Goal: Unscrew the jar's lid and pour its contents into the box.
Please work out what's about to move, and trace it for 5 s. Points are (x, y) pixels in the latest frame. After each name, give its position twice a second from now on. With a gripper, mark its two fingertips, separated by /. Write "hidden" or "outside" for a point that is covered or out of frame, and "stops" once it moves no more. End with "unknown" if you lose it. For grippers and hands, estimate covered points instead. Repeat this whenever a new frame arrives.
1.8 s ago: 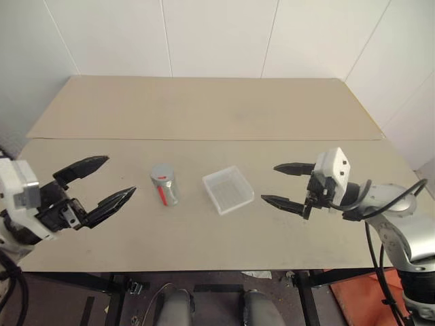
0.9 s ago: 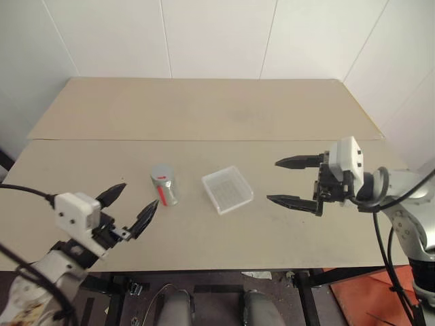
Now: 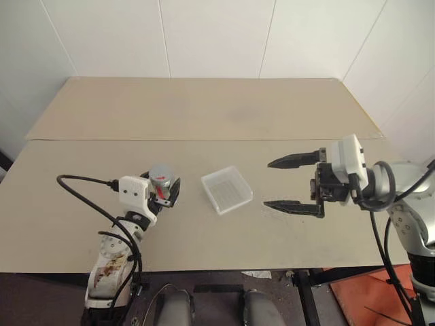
silver jar with red stripe: (164, 187) (175, 177) (186, 167) (194, 159) (195, 160) (193, 167) (188, 165) (183, 163) (187, 162) (180, 163) (170, 163)
gray lid with red mark: (161, 173) (171, 160) (181, 146) (190, 138) (192, 138) (189, 143) (185, 143) (180, 142) (184, 141) (176, 141) (165, 141)
left gripper: (153, 170)/(179, 178) (170, 160)/(189, 171) (187, 150)/(199, 164) (199, 143)/(207, 160) (201, 143)/(209, 161) (198, 151)/(206, 170) (195, 149)/(202, 167) (191, 146)/(198, 165) (194, 145)/(201, 164) (185, 145)/(192, 163) (176, 145)/(184, 164)
right gripper: (267, 166)/(263, 203) (237, 145)/(228, 180) (206, 124)/(193, 158) (187, 113)/(171, 145) (181, 120)/(169, 147) (175, 129)/(173, 156) (186, 121)/(179, 152) (196, 112)/(186, 148) (176, 118)/(158, 149) (181, 120)/(165, 150) (208, 113)/(190, 139)

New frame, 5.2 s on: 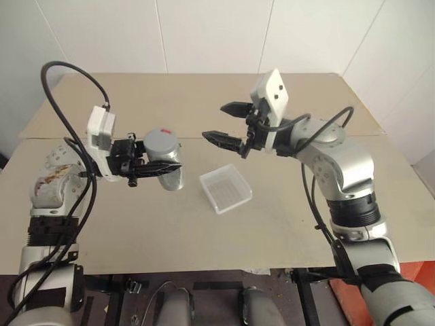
silver jar with red stripe: (167, 164) (188, 158) (186, 160) (176, 161) (175, 163) (181, 164) (182, 165) (183, 166) (181, 167) (182, 155) (196, 139)
gray lid with red mark: (160, 141) (185, 137) (183, 139) (172, 139) (171, 141) (177, 143) (179, 136) (181, 129) (227, 137) (278, 184) (279, 188)
left gripper: (172, 145)/(181, 165) (191, 142)/(198, 160) (191, 144)/(198, 162) (184, 143)/(191, 161) (183, 145)/(190, 164) (188, 146)/(195, 165) (189, 148)/(196, 167) (190, 149)/(198, 168) (189, 152)/(197, 171) (191, 140)/(197, 158) (207, 127)/(210, 145)
right gripper: (220, 109)/(202, 134) (181, 115)/(167, 149) (177, 119)/(160, 147) (186, 117)/(173, 149) (205, 116)/(192, 145) (188, 122)/(175, 156) (183, 118)/(171, 147) (178, 114)/(167, 137) (225, 125)/(211, 139) (280, 169)/(263, 180) (276, 163)/(259, 181)

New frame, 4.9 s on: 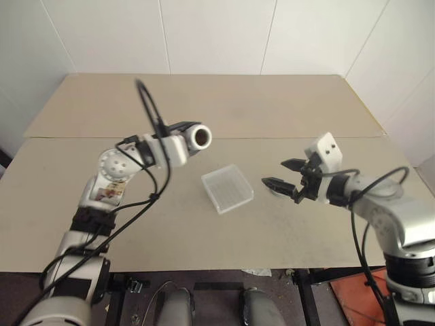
silver jar with red stripe: (189, 139) (222, 139) (225, 143) (202, 136) (178, 129) (219, 143) (230, 143) (212, 149) (190, 157) (182, 161) (181, 162)
left gripper: (200, 123)/(203, 144) (235, 141)/(239, 147) (237, 145)/(241, 151) (204, 132)/(216, 140) (170, 119)/(190, 128) (228, 142)/(235, 150) (243, 145)/(248, 151) (217, 145)/(228, 151) (183, 147)/(202, 152) (172, 154)/(195, 165) (169, 158)/(192, 174)
right gripper: (281, 163)/(262, 179) (259, 163)/(247, 185) (259, 163)/(247, 185) (258, 163)/(246, 185) (258, 162)/(245, 185) (258, 161)/(245, 185) (259, 161)/(246, 185) (259, 161)/(245, 184) (258, 160)/(245, 184) (254, 163)/(242, 187) (253, 165)/(240, 189)

